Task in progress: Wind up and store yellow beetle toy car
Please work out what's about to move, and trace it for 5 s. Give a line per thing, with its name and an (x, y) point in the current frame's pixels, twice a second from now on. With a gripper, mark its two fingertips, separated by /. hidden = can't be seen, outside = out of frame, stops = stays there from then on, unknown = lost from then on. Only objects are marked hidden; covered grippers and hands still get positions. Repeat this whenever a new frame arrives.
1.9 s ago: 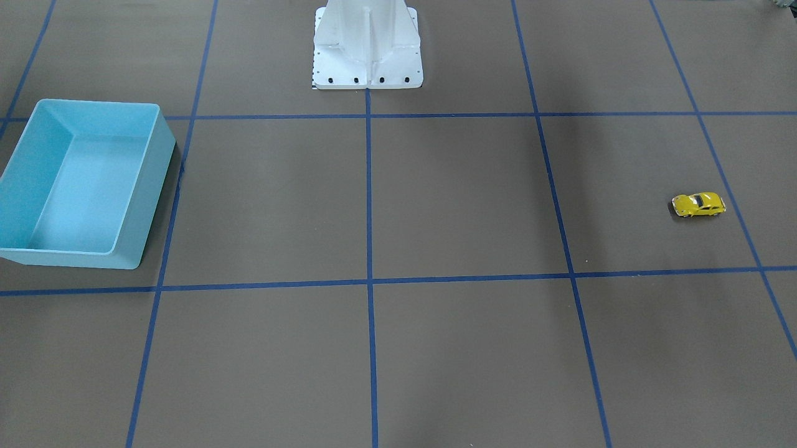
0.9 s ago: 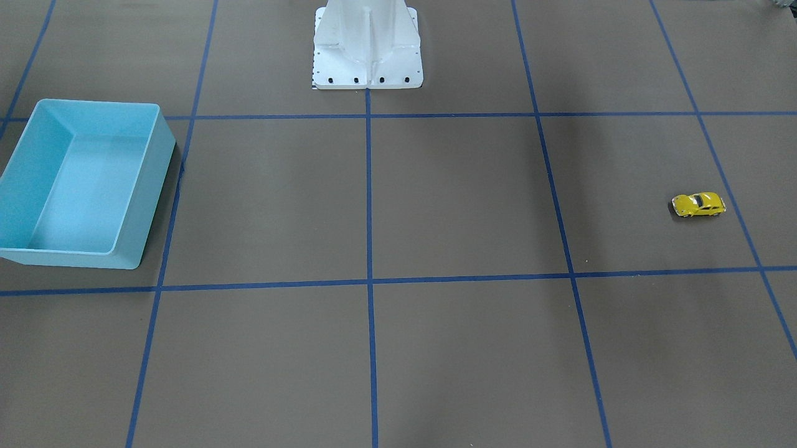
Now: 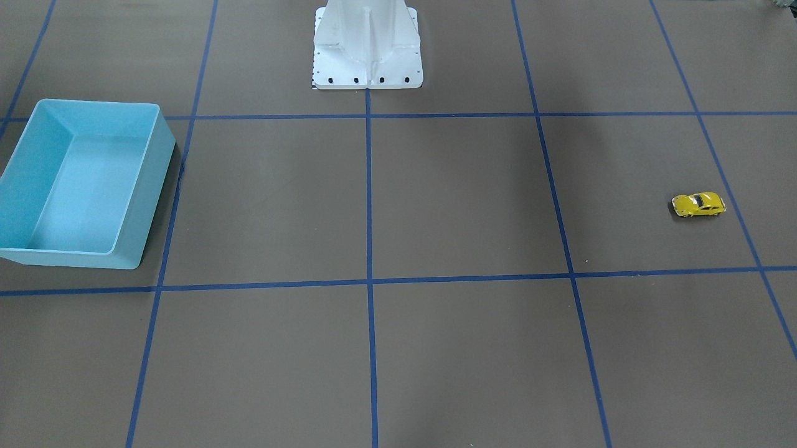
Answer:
robot's left gripper: outside outside/(779, 145) outside/(764, 147) (757, 198)/(736, 159) (728, 201)/(715, 163) (714, 211)/(705, 173) (710, 220)/(701, 182) (701, 221)/(694, 183) (701, 223)/(693, 185) (700, 226)/(693, 188) (696, 225)/(691, 194)

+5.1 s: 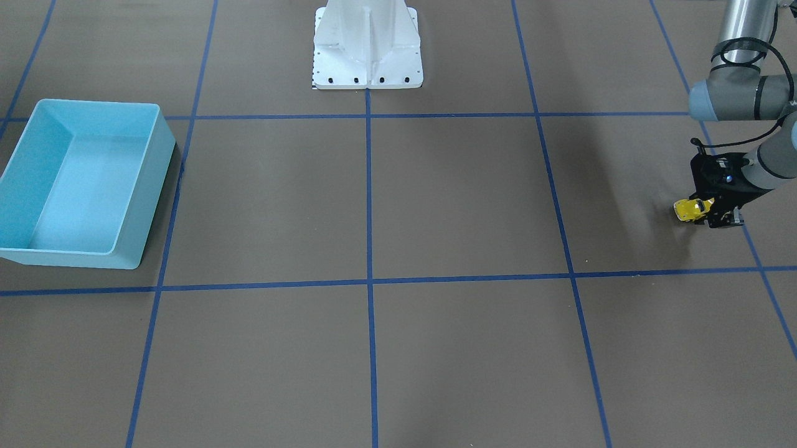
yellow beetle toy car: (699, 209) (694, 204) (690, 200) (690, 197) (699, 198) (708, 199) (720, 198) (735, 194) (750, 190) (704, 185) (628, 180)
robot's left gripper: (695, 223)/(690, 198) (690, 216)/(687, 198) (683, 209)/(681, 192) (683, 206)/(681, 188) (692, 207)/(689, 189) (701, 209)/(698, 191) (714, 207)/(711, 190) (733, 204)/(730, 187) (748, 200)/(745, 183) (760, 194)/(756, 176) (776, 197)/(765, 162)

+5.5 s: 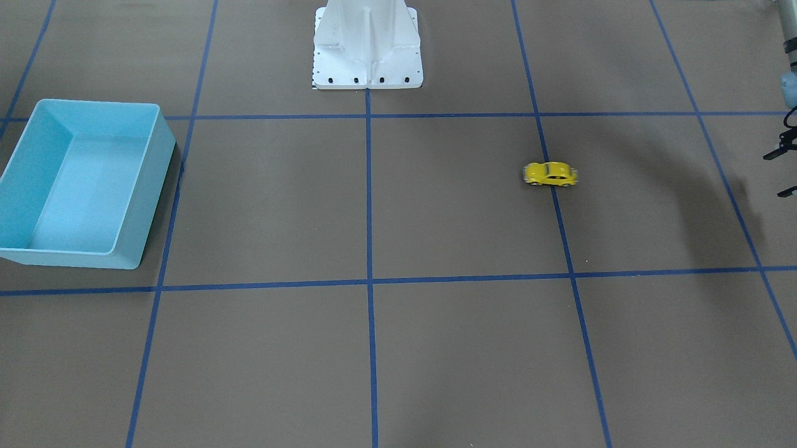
yellow beetle toy car: (550, 174) (396, 166) (306, 163) (284, 163) (273, 163) stops
robot's left gripper: (777, 196)/(766, 161) (779, 200)/(766, 164) (785, 207)/(761, 170) (791, 214)/(755, 181) outside/(758, 202) outside/(764, 191) outside/(796, 178) outside outside outside outside
robot's right gripper: outside outside outside outside outside (106, 199)/(56, 228) (210, 159)/(167, 191) (248, 134)/(212, 165) (277, 125)/(253, 156) (288, 129)/(269, 158) (285, 132)/(269, 161)

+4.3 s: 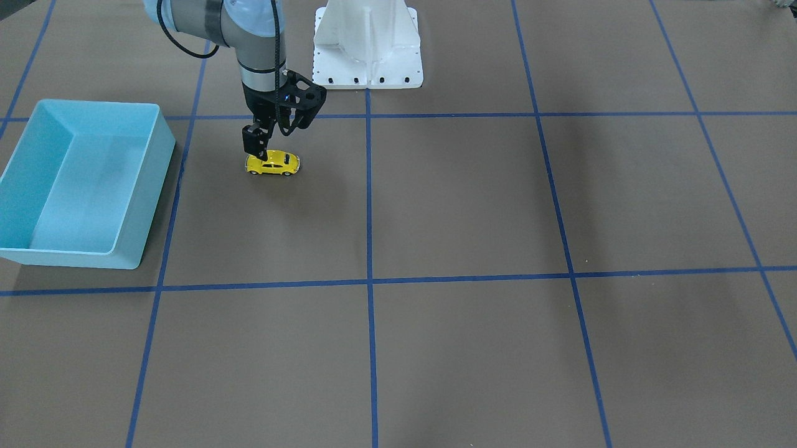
yellow beetle toy car: (273, 163) (273, 163) (273, 163) (273, 163) (273, 164) (219, 162) (163, 159) (117, 163) (96, 183) (93, 187) (91, 190)
robot's right gripper: (284, 129)/(264, 159) (287, 130)/(271, 159) (283, 136)/(267, 164) (280, 144)/(265, 172) (278, 158)/(270, 173) (258, 157)/(248, 173) (189, 149)/(177, 166) (120, 150)/(109, 169) (102, 174)/(91, 193) (98, 179)/(88, 198) (98, 180)/(87, 199)

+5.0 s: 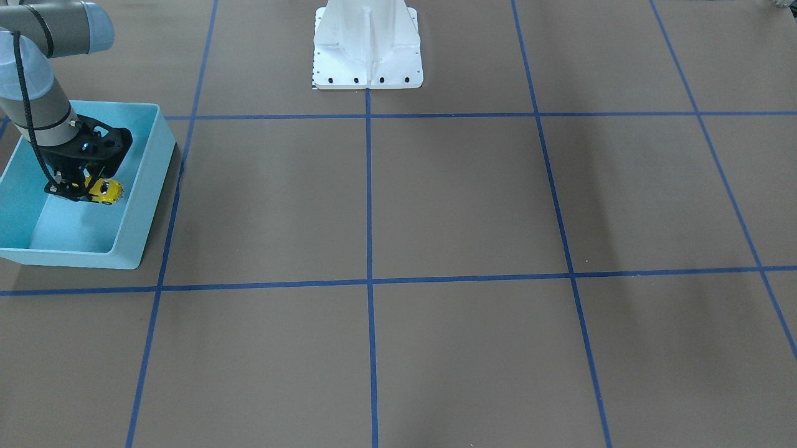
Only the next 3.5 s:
yellow beetle toy car: (91, 189) (94, 200) (96, 209) stops
robot's right gripper: (98, 180)/(87, 199) (103, 168)/(83, 204) (45, 162)/(11, 202) outside outside outside outside outside

